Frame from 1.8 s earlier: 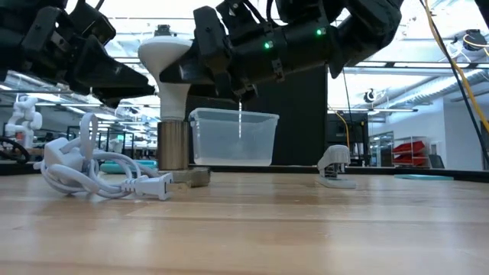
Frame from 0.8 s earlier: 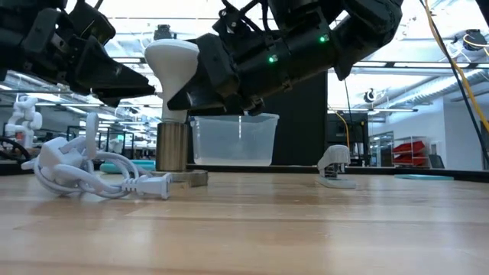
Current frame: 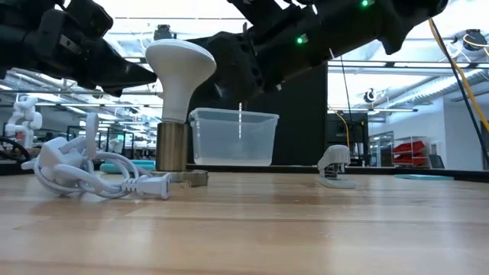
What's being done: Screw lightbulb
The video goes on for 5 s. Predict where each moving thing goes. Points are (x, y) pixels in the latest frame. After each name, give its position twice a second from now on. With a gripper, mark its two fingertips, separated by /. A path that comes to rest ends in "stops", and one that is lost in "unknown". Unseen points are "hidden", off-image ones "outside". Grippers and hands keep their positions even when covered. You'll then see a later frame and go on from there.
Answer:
white light bulb: (179, 79) (179, 79) (178, 79) (176, 79) (172, 79) (170, 79) (170, 78) (165, 79) (162, 78) stops
metal lamp socket with base: (172, 156) (172, 156) (170, 156) (163, 156) (160, 156) (159, 156) (158, 156) (151, 156) stops
robot's left gripper: (155, 76)/(155, 76) (157, 70)/(157, 70) (155, 63)/(155, 63) (152, 61)/(152, 61) (135, 63)/(135, 63) (142, 89)/(142, 89) (145, 51)/(145, 51) (138, 48)/(138, 48) (116, 51)/(116, 51) (128, 70)/(128, 70) (133, 100)/(132, 100)
robot's right gripper: (200, 100)/(200, 100) (206, 65)/(206, 65) (203, 57)/(203, 57) (206, 63)/(206, 63) (211, 70)/(211, 70) (212, 70)/(212, 70) (203, 61)/(203, 61) (206, 71)/(206, 71) (206, 76)/(206, 76) (217, 99)/(217, 99) (188, 114)/(191, 115)

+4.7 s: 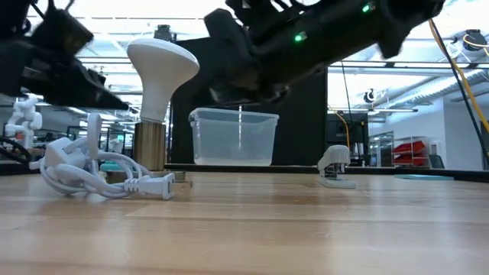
white light bulb: (160, 78) (160, 78) (160, 78) (159, 73) (165, 66) (176, 69) (191, 81) (208, 110) (216, 127) (220, 131) (224, 135)
robot's left gripper: (128, 102)/(128, 102) (133, 99)/(130, 98) (135, 94)/(127, 88) (147, 71)/(135, 57) (162, 71)/(152, 57) (171, 82)/(166, 65) (190, 95)/(188, 77) (208, 124)/(207, 108) (217, 140)/(217, 124) stops
robot's right gripper: (197, 109)/(197, 109) (174, 107)/(180, 109) (161, 101)/(182, 112) (151, 80)/(172, 90) (150, 69)/(171, 80) (161, 74)/(181, 85) (169, 91)/(189, 102) (192, 136)/(207, 141) (205, 161)/(222, 165) (211, 168)/(227, 172) (216, 171)/(233, 174)

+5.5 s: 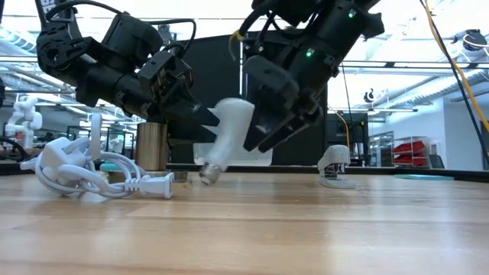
white light bulb: (228, 138) (253, 153) (263, 154) (270, 154) (271, 154) (267, 154) (259, 154) (251, 155) (245, 155) stops
robot's left gripper: (218, 142)/(217, 127) (220, 135)/(219, 120) (197, 42)/(196, 39) (147, 27)/(147, 27) (142, 63)/(142, 63) (135, 70)/(135, 70) (128, 74)/(128, 74) stops
robot's right gripper: (246, 155)/(260, 157) (269, 123)/(279, 125) (308, 48)/(309, 48) (352, 52)/(352, 52) (338, 60)/(338, 60) (367, 76)/(367, 76) (383, 79)/(383, 79) (394, 65)/(394, 65) stops

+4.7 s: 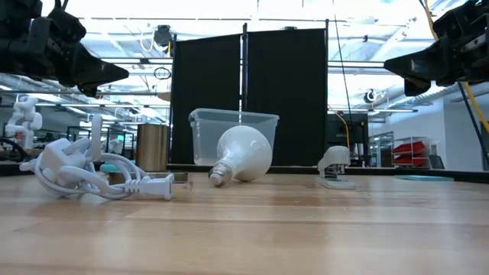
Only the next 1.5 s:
white light bulb: (242, 155) (245, 155) (250, 155) (256, 155)

